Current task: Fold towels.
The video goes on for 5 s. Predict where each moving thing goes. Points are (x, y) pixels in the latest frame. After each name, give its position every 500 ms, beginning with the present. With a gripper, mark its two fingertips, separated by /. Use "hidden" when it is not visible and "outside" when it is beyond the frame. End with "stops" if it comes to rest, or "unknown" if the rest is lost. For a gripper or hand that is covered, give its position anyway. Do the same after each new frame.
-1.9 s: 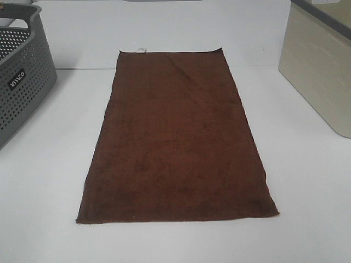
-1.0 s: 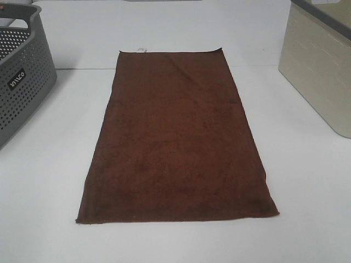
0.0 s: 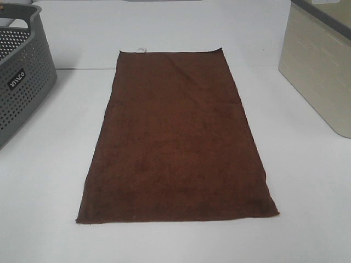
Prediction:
brown towel: (175, 139) (175, 139) (175, 139) (175, 139) (175, 139) (175, 139) (175, 139) (175, 139) (175, 139) (175, 139) (175, 164)
left gripper: outside outside outside outside outside outside (62, 171)/(30, 186) (91, 177)/(68, 190) (99, 178)/(86, 186) (107, 179)/(104, 183) (85, 226)/(83, 231)
right gripper: outside outside outside outside outside outside (283, 174)/(327, 185) (258, 175)/(290, 185) (253, 173)/(271, 180) (248, 172)/(251, 176) (267, 219)/(269, 224)

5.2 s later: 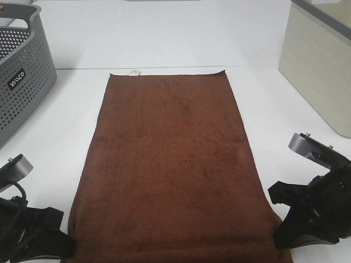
brown towel: (174, 174) (172, 155) (169, 123) (168, 112) (168, 107) (168, 106) (168, 106) (168, 106) (168, 106) (168, 106) (166, 117)
left gripper: (76, 246)/(73, 252) (89, 182)/(87, 187) (102, 105)/(100, 109) (112, 79)/(105, 83) (121, 71)/(107, 77) (127, 64)/(100, 72) (121, 77)/(88, 87) (108, 102)/(75, 111) (106, 114)/(82, 121) (108, 120)/(99, 124) (100, 135)/(97, 138)
right gripper: (275, 239)/(278, 245) (258, 173)/(261, 178) (235, 99)/(238, 102) (226, 78)/(229, 81) (218, 77)/(221, 80) (212, 70)/(236, 74) (212, 81)/(245, 88) (215, 103)/(246, 112) (219, 114)/(241, 121) (225, 120)/(233, 124) (234, 136)/(237, 138)

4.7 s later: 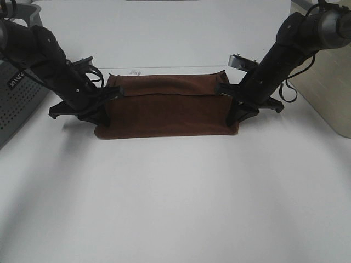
brown towel: (167, 106) (165, 126) (164, 122) (160, 109) (159, 111) (160, 112) (160, 112) (159, 112) (148, 111) (146, 107) (161, 109)
left gripper: (109, 123)/(106, 125) (92, 147)/(90, 149) (89, 127)/(86, 129) (88, 97)/(85, 100) (98, 98)/(79, 106) (106, 103)/(79, 111) (108, 106)/(86, 112) (109, 106)/(90, 112) (92, 97)/(89, 99) (114, 72)/(110, 73) (181, 70)/(157, 81)
right gripper: (227, 123)/(230, 125) (240, 147)/(243, 149) (242, 129)/(245, 131) (230, 100)/(233, 102) (220, 97)/(241, 102) (213, 97)/(247, 104) (213, 97)/(247, 104) (213, 97)/(247, 104) (213, 98)/(247, 106) (214, 86)/(250, 95) (217, 75)/(254, 84)

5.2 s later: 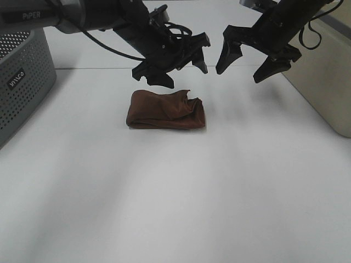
brown towel: (166, 110) (166, 110) (166, 110) (172, 112) stops
left gripper: (206, 72)/(172, 87) (152, 42)/(116, 52) (129, 53)/(93, 62) (120, 49)/(81, 55) (99, 37)/(56, 38) (35, 37)/(14, 37) outside outside outside outside outside
right gripper: (218, 72)/(256, 81) (172, 65)/(205, 83) (143, 84)/(168, 107) (174, 79)/(204, 97) (208, 51)/(247, 66) (270, 25)/(324, 33) outside outside outside outside outside

